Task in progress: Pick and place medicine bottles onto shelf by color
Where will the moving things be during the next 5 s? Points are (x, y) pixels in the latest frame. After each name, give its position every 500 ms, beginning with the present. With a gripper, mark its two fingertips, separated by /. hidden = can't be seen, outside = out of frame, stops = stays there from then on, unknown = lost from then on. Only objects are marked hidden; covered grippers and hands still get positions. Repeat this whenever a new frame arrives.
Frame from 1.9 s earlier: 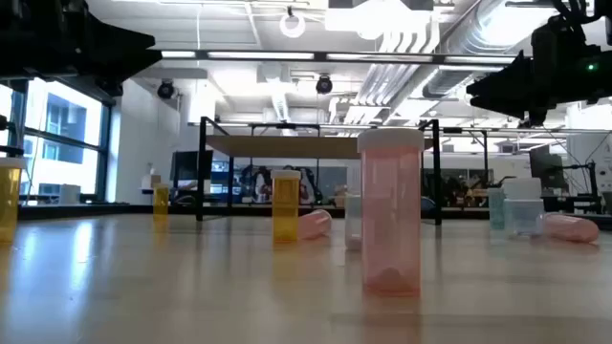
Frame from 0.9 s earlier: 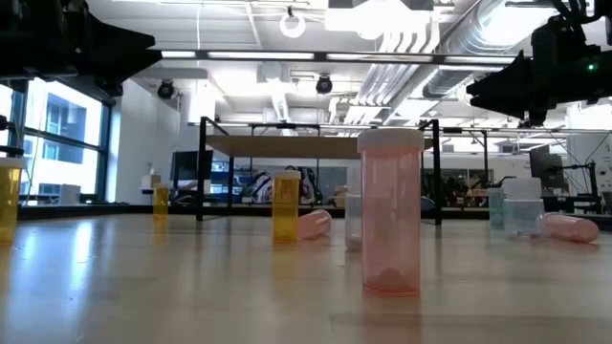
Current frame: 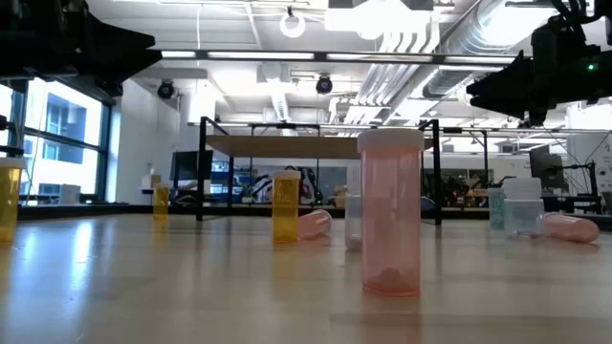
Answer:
robot's right gripper: (465, 91)/(468, 102) (465, 91)/(468, 102) (465, 91)/(468, 102) (465, 91)/(468, 102) (465, 91)/(468, 102) (465, 91)/(468, 101) (466, 78)/(466, 89) (471, 59)/(476, 72) (479, 84)/(490, 95) (493, 94)/(509, 102) (502, 143)/(521, 149)

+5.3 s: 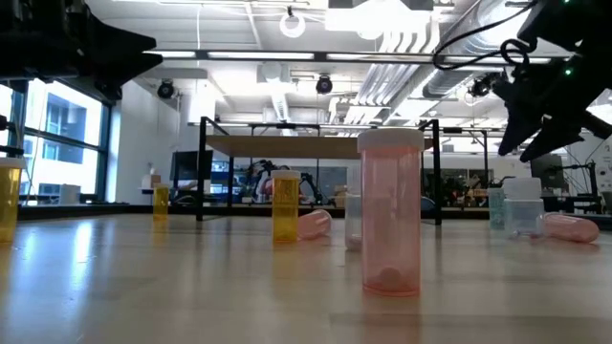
green pill bottle: (497, 208) (497, 208) (497, 208) (497, 208) (497, 206) (482, 173) (454, 147) (423, 139) (393, 130) (381, 130) (382, 135)
robot's left gripper: (161, 58)/(156, 45) (161, 59)/(157, 48) (162, 59)/(157, 48) (162, 63)/(157, 51) (162, 63)/(157, 51) (162, 64)/(157, 52) (162, 65)/(157, 53) (162, 65)/(157, 53) (162, 66)/(157, 55) stops
robot's right gripper: (498, 157)/(518, 163) (491, 176)/(511, 178) (489, 190)/(509, 190) (486, 197)/(505, 195) (491, 196)/(500, 195) (478, 166)/(486, 165) (445, 83)/(453, 84) (402, 58)/(408, 61) (380, 109)/(386, 110) (380, 123)/(385, 123) (378, 127)/(385, 127)

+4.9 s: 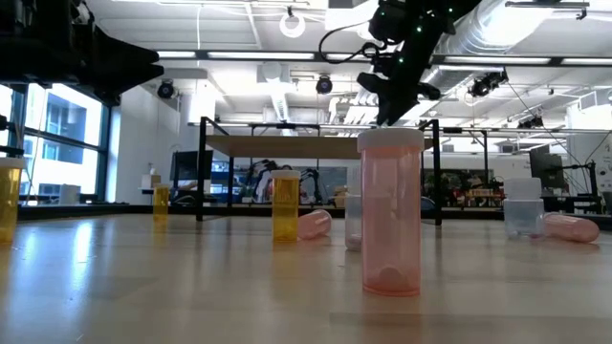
robot's left gripper: (162, 69)/(159, 59) (162, 69)/(159, 59) (162, 69)/(159, 58) (162, 69)/(159, 59) (161, 74)/(154, 62) (161, 59)/(149, 43) (157, 55)/(134, 33) outside (65, 65)/(15, 36) (33, 120)/outside (37, 160)/outside
robot's right gripper: (378, 125)/(384, 126) (381, 127)/(388, 128) (377, 126)/(390, 126) (388, 103)/(401, 104) (416, 105)/(424, 104) (428, 118)/(436, 119) (418, 97)/(428, 101) stops

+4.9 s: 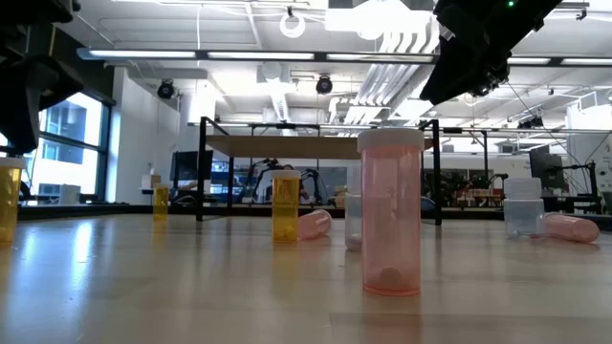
yellow pill bottle: (4, 201) (4, 201) (26, 190) (78, 161) (222, 83) (251, 81) (254, 109) (248, 127) (245, 131) stops
robot's left gripper: (35, 154)/outside (37, 178)/outside (31, 188)/(4, 189) (119, 144)/(102, 143) (251, 61)/(249, 59) (254, 71)/(258, 70) (249, 110)/(253, 109) (245, 126)/(250, 125) (242, 129)/(248, 129) (242, 132)/(248, 131) (244, 128)/(255, 126)

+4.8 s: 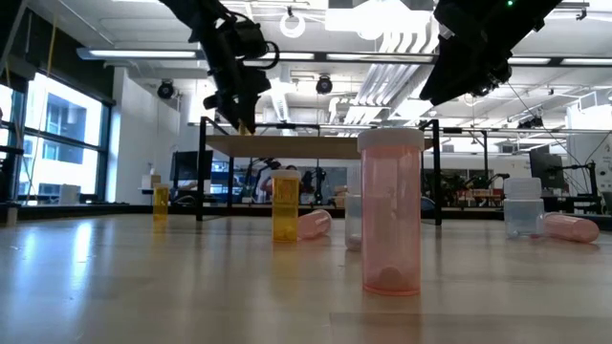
clear bottle with white cap: (367, 207) (367, 207) (367, 207) (367, 207) (367, 207) (367, 207) (367, 207) (366, 200) (360, 165) (355, 130) (345, 71)
robot's left gripper: (242, 132)/(250, 131) (250, 106)/(261, 103) (255, 54)/(262, 46) (257, 51)/(259, 38) (260, 48)/(255, 29) (263, 33)/(255, 11) (263, 33)/(255, 10) stops
robot's right gripper: (422, 98)/(431, 103) (422, 99)/(431, 103) (424, 100)/(432, 106) (428, 102)/(434, 109) (431, 72)/(426, 91) (414, 59)/(390, 81) (387, 111)/(364, 124) (370, 144)/(354, 154) (374, 174)/(358, 179) (366, 174)/(357, 178) (351, 36)/(346, 45)

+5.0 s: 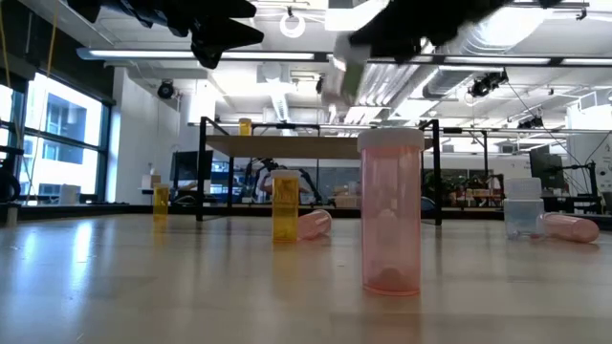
clear bottle with white cap: (345, 71) (351, 53) (350, 65) (342, 110) (341, 128) stops
robot's left gripper: (263, 36)/(257, 15) (263, 38)/(258, 17) (263, 40)/(257, 20) (262, 41)/(257, 20) (262, 41)/(257, 21) (262, 42)/(256, 21) (262, 42)/(256, 21) (262, 42)/(254, 20) (284, 39)/(272, 13) (335, 44)/(320, 15) (371, 43)/(343, 5)
robot's right gripper: (351, 36)/(346, 45) (350, 7)/(355, 11) (349, 50)/(356, 54) (334, 99)/(341, 101) (336, 118)/(342, 121) (336, 119)/(344, 123) (337, 108)/(347, 113) (354, 57)/(360, 65) (390, 52)/(392, 63) (413, 60)/(414, 72) (419, 41)/(419, 55)

